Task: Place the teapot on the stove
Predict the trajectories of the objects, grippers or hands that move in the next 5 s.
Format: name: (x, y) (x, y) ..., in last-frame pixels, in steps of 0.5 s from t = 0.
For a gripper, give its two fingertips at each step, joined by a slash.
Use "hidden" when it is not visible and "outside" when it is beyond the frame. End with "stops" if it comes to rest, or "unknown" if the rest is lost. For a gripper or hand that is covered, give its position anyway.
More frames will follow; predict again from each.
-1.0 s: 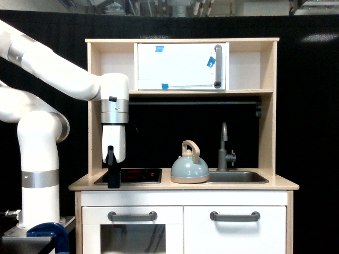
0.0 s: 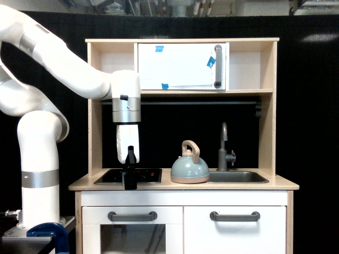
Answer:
gripper: (127, 181)/(131, 187) (152, 168)/(167, 173) (171, 160)/(195, 163) (185, 158)/(215, 160) (190, 159)/(220, 158) (190, 156)/(220, 159) (189, 151)/(218, 156) (188, 149)/(217, 153) (189, 149)/(217, 153) (188, 148)/(216, 152) (185, 147)/(212, 151)

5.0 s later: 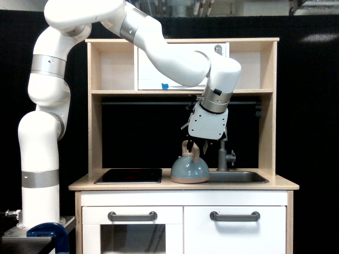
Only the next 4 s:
blue teapot: (190, 165) (185, 161) (180, 157) (153, 156) (130, 159) (129, 159) (131, 164) stops
gripper: (185, 147)/(212, 151) (193, 151)/(200, 152) (185, 145)/(185, 145) (156, 144)/(156, 144) (136, 147)/(136, 147) (133, 148)/(133, 148) (124, 146)/(143, 149) (121, 143)/(147, 147) (118, 130)/(145, 134)

